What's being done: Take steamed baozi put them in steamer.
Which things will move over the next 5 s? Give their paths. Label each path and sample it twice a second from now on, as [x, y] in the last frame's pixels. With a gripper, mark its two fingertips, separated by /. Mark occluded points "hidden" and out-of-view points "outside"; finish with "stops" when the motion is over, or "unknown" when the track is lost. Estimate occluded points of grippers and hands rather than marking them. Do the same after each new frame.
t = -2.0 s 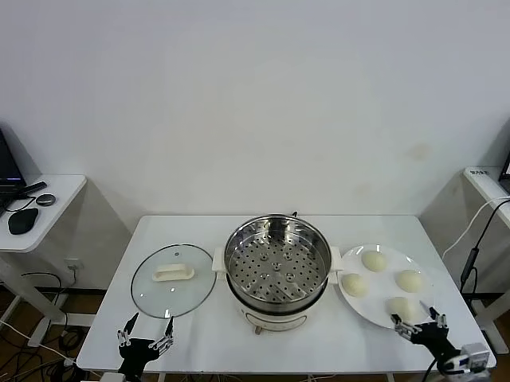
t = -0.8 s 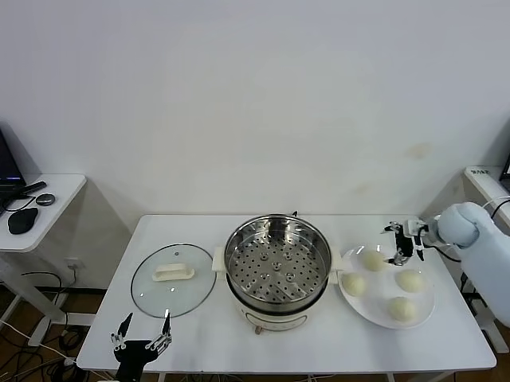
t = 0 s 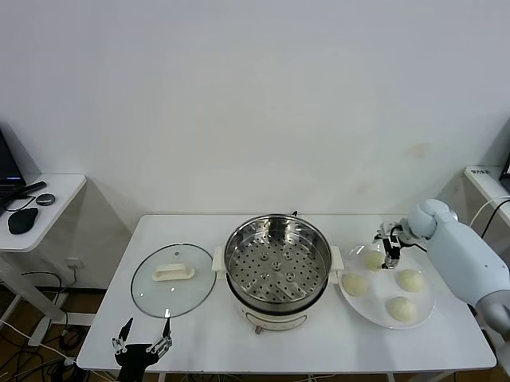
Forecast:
white steamed bun: [375, 260] [375, 260] [373, 250] [372, 240] [329, 198] [285, 203] [277, 225] [276, 236] [276, 241] stops
robot's right gripper: [374, 244]/[380, 269] [374, 248]/[379, 273] [374, 253]/[378, 271] [373, 238]/[375, 255] [322, 183]/[329, 202] [271, 199]/[290, 212] [266, 227]/[288, 232] [267, 237]/[288, 241] [262, 239]/[289, 245] [259, 219]/[287, 230] [306, 171]/[321, 200]

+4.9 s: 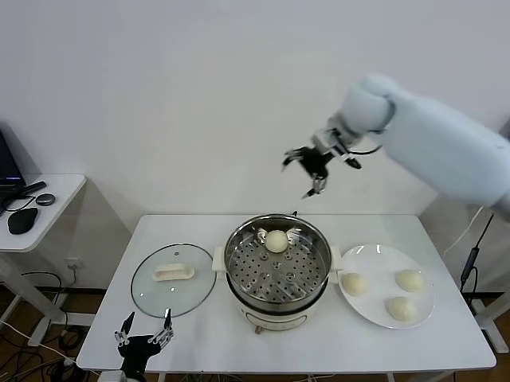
white steamed bun: [355, 284] [355, 284] [355, 284] [355, 284] [354, 284] [353, 284] [355, 283] [357, 282] [349, 268] [326, 236] [284, 234]
robot's left gripper: [134, 311]/[169, 308] [129, 314]/[165, 311] [128, 316]/[163, 313] [128, 319]/[164, 316] [129, 321]/[165, 318] [131, 320]/[166, 317] [131, 320]/[167, 317] [132, 320]/[167, 317] [133, 315]/[169, 312] [131, 305]/[167, 303] [130, 300]/[166, 297]
robot's right gripper: [289, 172]/[307, 199] [349, 213]/[356, 242] [362, 257]/[368, 284] [359, 270]/[364, 297] [354, 273]/[358, 300] [352, 275]/[357, 301] [352, 276]/[356, 303] [355, 278]/[358, 299] [365, 264]/[368, 284] [338, 220]/[343, 241] [281, 228]/[286, 249]

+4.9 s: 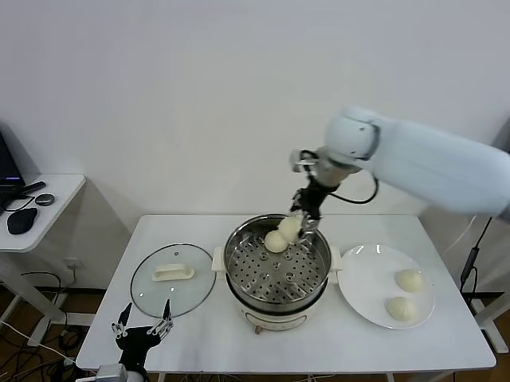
white steamed bun: [291, 228] [256, 255] [246, 265] stops
robot's left gripper: [130, 301]/[167, 298] [130, 296]/[167, 292] [131, 296]/[167, 292] [132, 297]/[168, 293] [133, 303]/[169, 299] [132, 314]/[167, 308] [132, 316]/[166, 310] [131, 317]/[165, 311] [135, 318]/[169, 313] stops
robot's right gripper: [290, 224]/[296, 245] [257, 249]/[261, 270] [246, 256]/[250, 279] [251, 238]/[256, 267] [323, 206]/[332, 236] [377, 253]/[389, 283] [393, 284]/[408, 312] [398, 296]/[414, 323] [397, 296]/[411, 324] [397, 299]/[410, 325] [399, 301]/[408, 320]

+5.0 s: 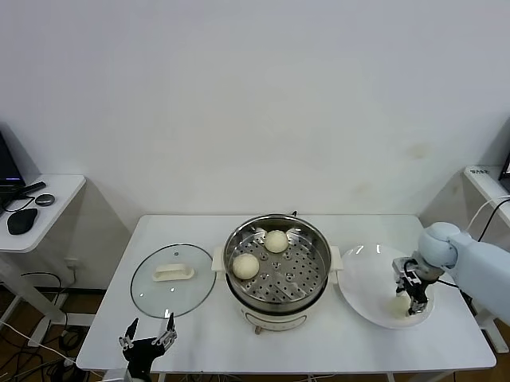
white steamed bun: [402, 306] [377, 251] [330, 247] [291, 249] [281, 273] [276, 286] stops
robot's left gripper: [137, 317]/[171, 311] [135, 313]/[170, 307] [130, 313]/[166, 308] [130, 308]/[165, 302] [133, 307]/[168, 300] [134, 307]/[169, 301] [134, 307]/[169, 300] [131, 303]/[166, 298] [124, 305]/[159, 299] [116, 314]/[152, 308] [118, 317]/[153, 311]
robot's right gripper: [399, 301]/[408, 320] [374, 246]/[382, 263] [310, 209]/[324, 226] [282, 250]/[304, 257] [270, 274]/[292, 275] [264, 290]/[286, 289] [258, 282]/[292, 285] [299, 220]/[323, 245] [375, 229]/[386, 258] [404, 257]/[413, 284] [415, 270]/[422, 296]

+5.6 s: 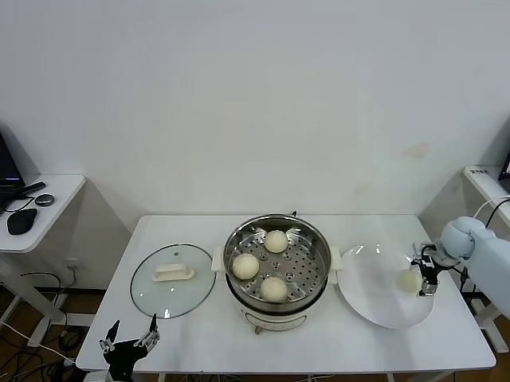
white steamed bun: [410, 280] [410, 280] [410, 276] [394, 252] [334, 224] [304, 239] [300, 249] [297, 256] stops
robot's left gripper: [118, 319]/[153, 312] [120, 318]/[155, 312] [121, 318]/[156, 311] [121, 311]/[157, 305] [124, 301]/[161, 296] [125, 298]/[160, 292] [127, 299]/[162, 292] [127, 298]/[163, 291] [127, 293]/[163, 286] [116, 277]/[154, 273] [120, 249]/[150, 262]
robot's right gripper: [412, 272]/[418, 298] [410, 269]/[415, 296] [410, 274]/[413, 291] [395, 252]/[397, 265] [333, 223]/[337, 237] [305, 236]/[309, 250] [299, 248]/[303, 265] [298, 244]/[304, 271] [290, 185]/[285, 215] [313, 160]/[288, 176] [401, 216]/[372, 214]

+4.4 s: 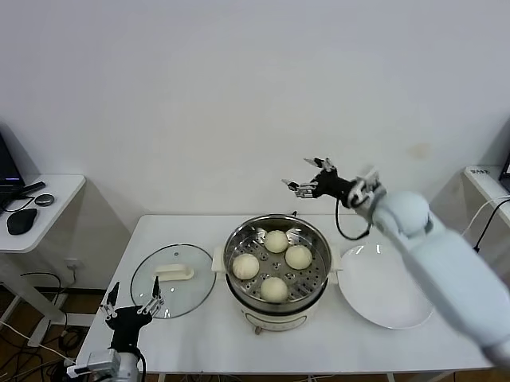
glass lid with white handle: [173, 281] [173, 281] [173, 281] [173, 281] [173, 281] [173, 281] [173, 281] [171, 280] [163, 278] [153, 268] [149, 257]
robot's left gripper: [118, 281]/[155, 275] [114, 252]/[149, 262] [156, 252]/[164, 271] [165, 257]/[169, 277] [163, 254]/[167, 273] [160, 250]/[165, 269] [162, 241]/[168, 258] [158, 240]/[164, 255] [154, 248]/[157, 253] [141, 239]/[142, 241] [127, 227]/[129, 230]
robot's right gripper: [301, 159]/[279, 179] [386, 206]/[357, 206] [433, 242]/[402, 235] [435, 260]/[404, 252] [440, 269]/[408, 260] [444, 273]/[412, 264] [448, 277]/[415, 267] [448, 281]/[415, 271] [446, 281]/[414, 271] [444, 279]/[412, 269] [442, 275]/[410, 266]

